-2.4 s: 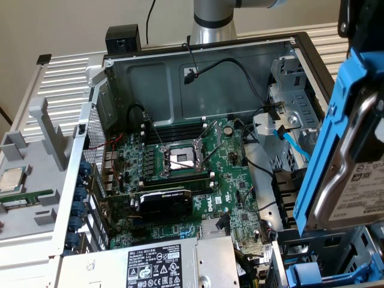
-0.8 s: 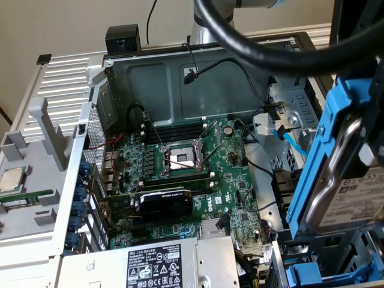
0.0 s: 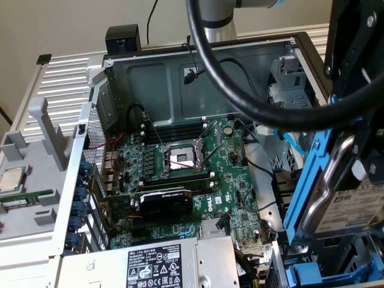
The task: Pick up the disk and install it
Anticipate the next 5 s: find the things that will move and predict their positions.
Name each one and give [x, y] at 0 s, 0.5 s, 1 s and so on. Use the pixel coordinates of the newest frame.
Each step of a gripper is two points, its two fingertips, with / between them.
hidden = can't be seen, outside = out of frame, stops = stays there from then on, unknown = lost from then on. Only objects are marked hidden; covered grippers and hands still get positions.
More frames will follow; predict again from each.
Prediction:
hard disk in blue caddy: [352, 175] [351, 179] [350, 182] [349, 185] [348, 187] [348, 186] [347, 185] [347, 185] [346, 186] [346, 187] [345, 189]
black two-finger gripper: [332, 163]/[340, 184] [331, 167]/[338, 188] [330, 171]/[337, 192] [328, 175]/[335, 196] [328, 176]/[335, 198] [327, 176]/[334, 197] [326, 173]/[334, 195] [326, 174]/[333, 195] [325, 174]/[333, 196] [324, 176]/[332, 198] [323, 178]/[330, 200]

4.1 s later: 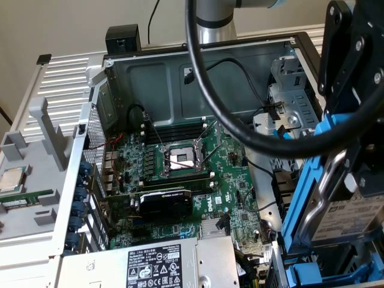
hard disk in blue caddy: [346, 186] [345, 187] [345, 189] [344, 190] [343, 192] [342, 193] [342, 194] [341, 194] [341, 195] stops
black two-finger gripper: [325, 175]/[332, 196] [324, 176]/[331, 198] [323, 178]/[330, 200] [322, 180]/[329, 202] [321, 182]/[328, 204] [320, 183]/[327, 205] [319, 184]/[326, 206] [319, 185]/[326, 207] [318, 186]/[325, 208] stops

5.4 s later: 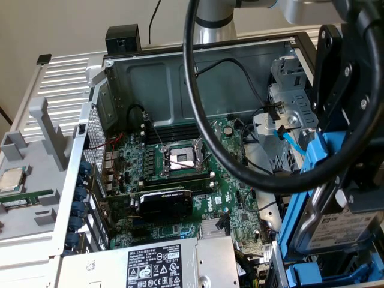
hard disk in blue caddy: [340, 198] [339, 199] [339, 199] [338, 200] [338, 201] [338, 203] [337, 204] [337, 205] [337, 206] [337, 206] [331, 226]
black two-finger gripper: [317, 189]/[324, 211] [316, 190]/[323, 212] [316, 191]/[323, 212] [316, 192]/[322, 213] [315, 193]/[322, 215] [314, 195]/[321, 217] [314, 196]/[321, 218] [314, 198]/[320, 219] [313, 199]/[320, 220] [313, 197]/[320, 221] [310, 186]/[322, 226]

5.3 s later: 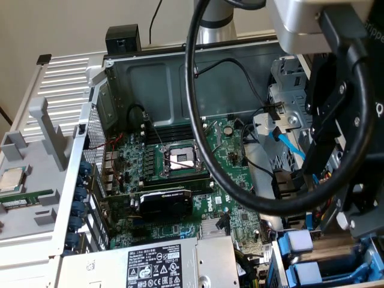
black two-finger gripper: [307, 172]/[324, 231] [307, 172]/[324, 231] [307, 172]/[324, 232] [307, 172]/[324, 232] [309, 169]/[326, 228] [313, 158]/[330, 217] [317, 148]/[336, 208] [319, 146]/[340, 205] [321, 147]/[344, 204] [322, 148]/[347, 204] [320, 150]/[349, 205]

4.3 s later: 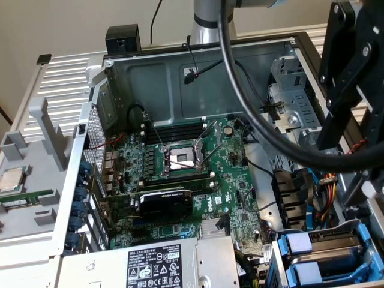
black two-finger gripper: [322, 148]/[346, 204] [321, 150]/[348, 205] [319, 151]/[350, 205] [318, 153]/[352, 206] [317, 155]/[353, 207] [316, 156]/[355, 207] [314, 157]/[357, 207] [313, 157]/[359, 207] [314, 157]/[362, 206] [322, 148]/[375, 198] [326, 145]/[382, 194]

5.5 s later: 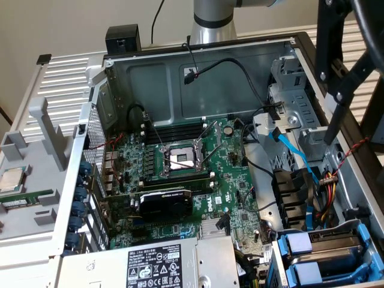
black two-finger gripper: [327, 143]/[383, 192] [327, 146]/[383, 193] [328, 149]/[383, 195] [329, 150]/[383, 194] [332, 151]/[383, 194] [338, 155]/[383, 197] [340, 153]/[383, 194] [338, 147]/[383, 186] [336, 143]/[383, 180] stops

